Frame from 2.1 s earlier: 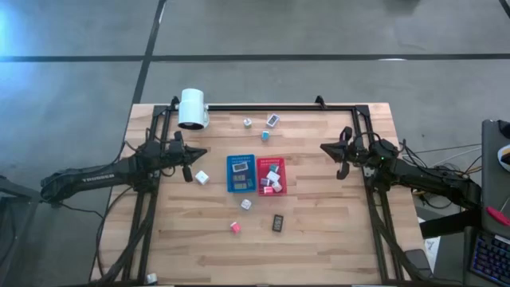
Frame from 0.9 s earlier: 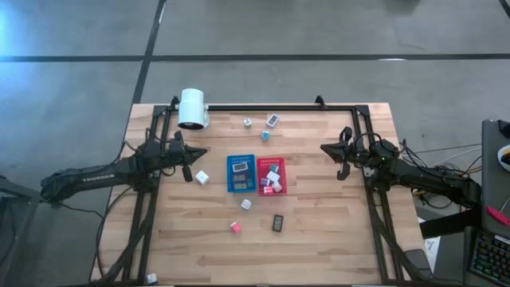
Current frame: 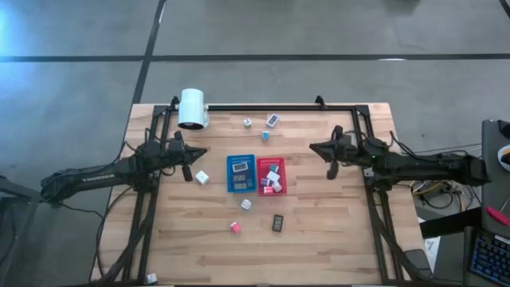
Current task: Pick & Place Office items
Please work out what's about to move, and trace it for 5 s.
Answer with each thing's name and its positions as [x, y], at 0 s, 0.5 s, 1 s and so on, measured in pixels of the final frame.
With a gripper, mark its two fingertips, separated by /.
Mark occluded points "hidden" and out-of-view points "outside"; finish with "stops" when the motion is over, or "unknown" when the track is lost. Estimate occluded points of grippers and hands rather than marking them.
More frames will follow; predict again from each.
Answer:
robot's right gripper: [309, 146]/[309, 146] [287, 141]/[287, 140] [273, 134]/[274, 131] [261, 139]/[262, 129] [265, 140]/[267, 129] [265, 143]/[266, 133] [264, 139]/[265, 133] [269, 141]/[269, 138] [259, 136]/[263, 129] stops

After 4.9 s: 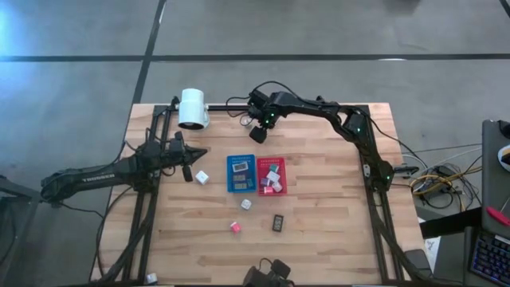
small teal and white stamp: hidden hidden hidden hidden hidden [269, 133] [291, 140] [306, 147] [315, 154] [300, 156] [284, 158]
robot's right gripper: [257, 135]/[262, 128] [256, 134]/[260, 127] [256, 138]/[260, 131] [262, 139]/[264, 135] [256, 135]/[258, 130] [255, 140]/[255, 134] [309, 148]/[309, 141] [318, 156]/[317, 149] [312, 156]/[312, 150] [297, 157]/[298, 150] [281, 160]/[281, 153]

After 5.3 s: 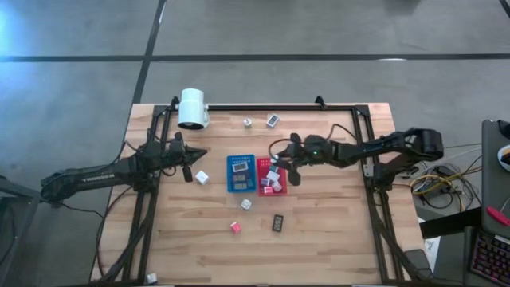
small teal and white stamp: [275, 159] [268, 170] [265, 174] stops
robot's right gripper: [272, 163]/[273, 158] [267, 178]/[267, 172] [267, 180]/[266, 173] [266, 181]/[266, 172] [270, 169]/[270, 162] [312, 159]/[312, 156] [332, 161]/[332, 161] [339, 160]/[339, 160] [339, 161]/[339, 161] [338, 161]/[338, 161] [332, 157]/[332, 157]

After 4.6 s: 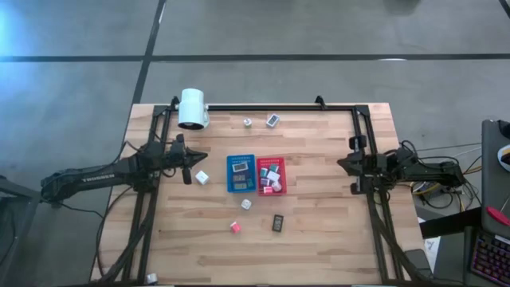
robot's right gripper: [338, 161]/[338, 161] [331, 157]/[331, 157] [331, 155]/[331, 155] [331, 155]/[331, 155] [331, 155]/[331, 155] [326, 154]/[326, 154] [323, 152]/[323, 152] [310, 153]/[310, 153] [296, 156]/[296, 156] [294, 157]/[294, 157] [291, 158]/[291, 158]

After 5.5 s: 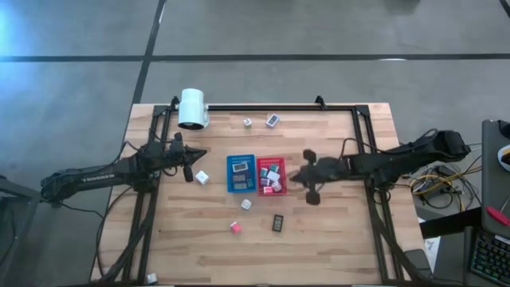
black rectangular box: [277, 223] [277, 223] [277, 223] [277, 224] [277, 225] [277, 226] [276, 210] [276, 194] [290, 177] [313, 158] [320, 157]
robot's right gripper: [289, 179]/[289, 179] [284, 198]/[284, 198] [277, 212]/[273, 205] [284, 225]/[274, 218] [284, 222]/[274, 216] [283, 222]/[277, 219] [279, 224]/[273, 220] [275, 206]/[270, 199] [289, 178]/[287, 169] [310, 162]/[310, 153] [323, 160]/[324, 152]

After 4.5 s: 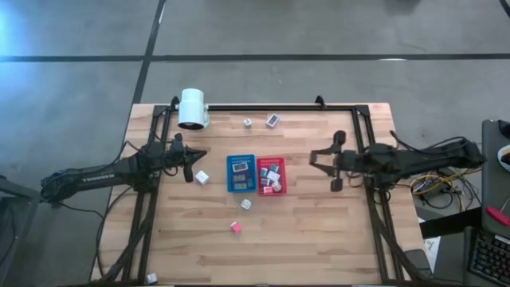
black rectangular box: [313, 158] [320, 157] [326, 156] [326, 155] [293, 159] [273, 158] [265, 156] stops
robot's left gripper: [207, 152]/[207, 153] [207, 152]/[207, 153] [207, 152]/[207, 153] [207, 151]/[207, 152] [207, 151]/[207, 152] [205, 155]/[205, 156] [210, 143]/[210, 152] [237, 144]/[235, 163] [262, 141]/[260, 161] [267, 141]/[265, 160] [266, 148]/[264, 158]
robot's right gripper: [310, 162]/[310, 153] [323, 160]/[324, 152] [322, 161]/[323, 154] [321, 161]/[322, 154] [291, 164]/[292, 156] [270, 166]/[270, 158] [264, 162]/[264, 154] [263, 160]/[263, 152] stops

